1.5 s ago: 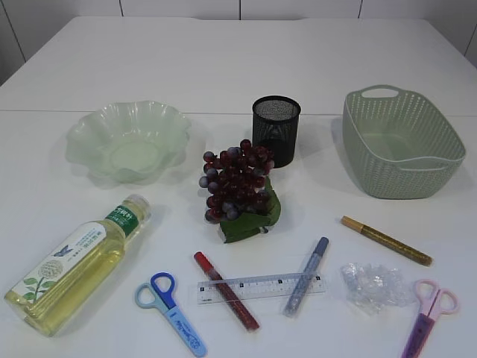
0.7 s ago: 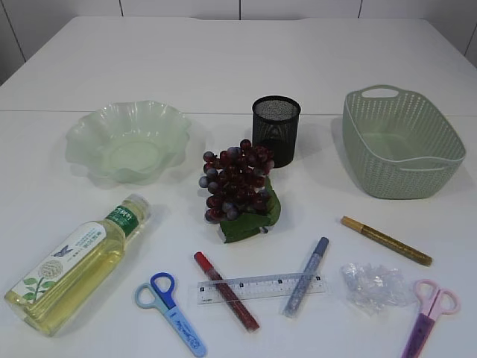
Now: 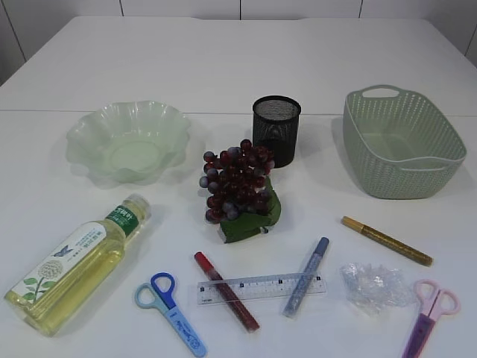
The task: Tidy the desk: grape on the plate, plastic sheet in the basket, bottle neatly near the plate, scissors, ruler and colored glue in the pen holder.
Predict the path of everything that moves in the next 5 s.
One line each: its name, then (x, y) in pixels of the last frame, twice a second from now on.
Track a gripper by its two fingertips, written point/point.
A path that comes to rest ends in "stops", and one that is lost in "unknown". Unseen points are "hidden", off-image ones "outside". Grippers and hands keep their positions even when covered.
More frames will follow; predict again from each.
dark red grape bunch with leaf: (238, 189) (238, 189) (238, 189) (238, 189) (238, 189) (239, 190) (239, 191) (235, 186) (224, 174) (224, 142) (198, 113)
robot's left gripper: outside outside (123, 116)/(168, 117) (198, 141)/(235, 145) (204, 158)/(239, 163) (207, 169)/(241, 173) (212, 178)/(246, 181) (214, 179)/(230, 182) (211, 164)/(219, 165) (211, 121)/(220, 123) (186, 88)/(195, 90)
robot's right gripper: outside outside outside (474, 275)/outside outside outside outside outside outside outside outside

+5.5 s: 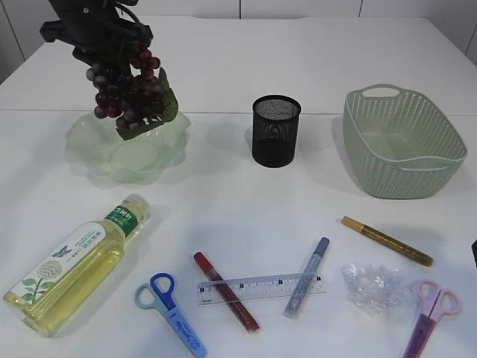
dark red grape bunch with leaf: (133, 95) (125, 111) (127, 125) (133, 135) stops
robot's left gripper: (118, 76)/(128, 76) (105, 91)/(115, 91) (109, 107)/(119, 108) (103, 111)/(137, 112) (90, 100)/(126, 101) outside outside outside stops
robot's right gripper: outside outside outside outside outside outside (454, 284)/outside (373, 286)/(415, 283) (351, 274)/(389, 267) (355, 285)/(391, 276) (354, 297)/(389, 287)

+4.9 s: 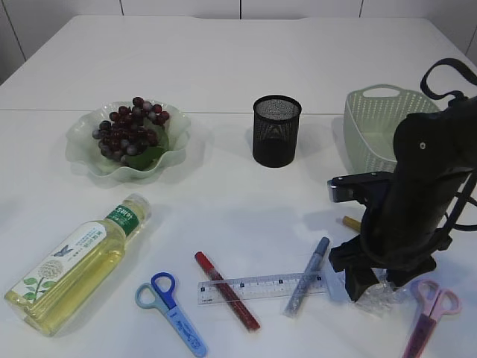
crumpled clear plastic sheet: (375, 289) (378, 293) (374, 271) (372, 183) (408, 81) (434, 104) (404, 154) stops
robot's left gripper: outside outside outside outside outside outside outside outside outside/(4, 87) (35, 143)/(76, 158) (33, 211)/(73, 231)
robot's right gripper: (354, 296)/(389, 287) (363, 296)/(382, 291) (368, 287)/(374, 286) (349, 184)/(355, 183) (397, 76)/(403, 76) (427, 98)/(433, 99) (408, 105)/(449, 106) (406, 95)/(445, 98) (414, 70)/(456, 78) (463, 167)/outside outside

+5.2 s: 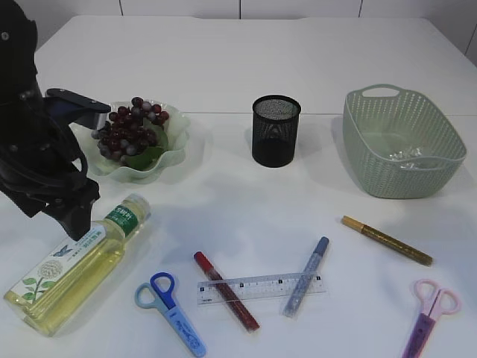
bottle of yellow tea: (76, 267) (76, 267) (76, 267) (76, 267) (76, 267) (73, 268) (69, 271) (69, 271) (64, 247) (56, 201) (62, 163)
robot's left gripper: (38, 212)/(78, 231) (54, 212)/(97, 230) (68, 228)/(108, 247) (73, 237)/(111, 256) (78, 246)/(113, 264) (78, 251)/(106, 260) (73, 256)/(103, 259) (78, 255)/(107, 257) (72, 239)/(103, 240) (43, 175)/(78, 173) (28, 140)/(63, 140)

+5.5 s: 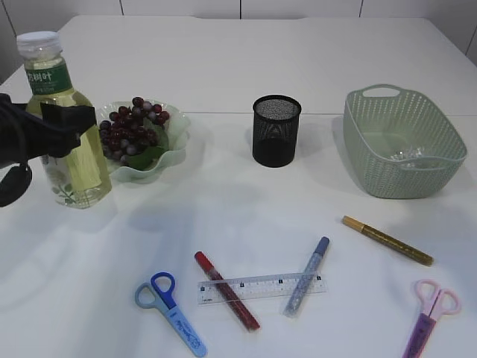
bottle of yellow tea: (67, 127) (71, 141) (74, 155) (77, 169) (85, 169) (92, 169) stops
robot's left gripper: (57, 114)/(89, 116) (41, 103)/(73, 102) (32, 124)/(65, 123) (65, 155)/(95, 156) (82, 154)/(111, 156) (84, 154)/(118, 158) (78, 140)/(118, 144) (54, 92)/(95, 96) outside/(42, 74) outside outside

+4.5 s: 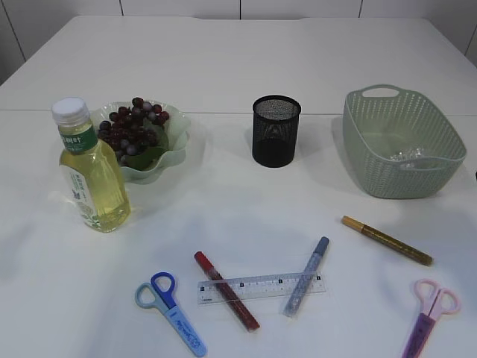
robot's right gripper: outside outside outside (469, 279)/outside (436, 274)/outside (425, 294)/(471, 317) (421, 304)/(465, 327) (410, 305)/(453, 327) (407, 320)/(450, 342) (408, 321)/(451, 345) (410, 325)/(452, 349)

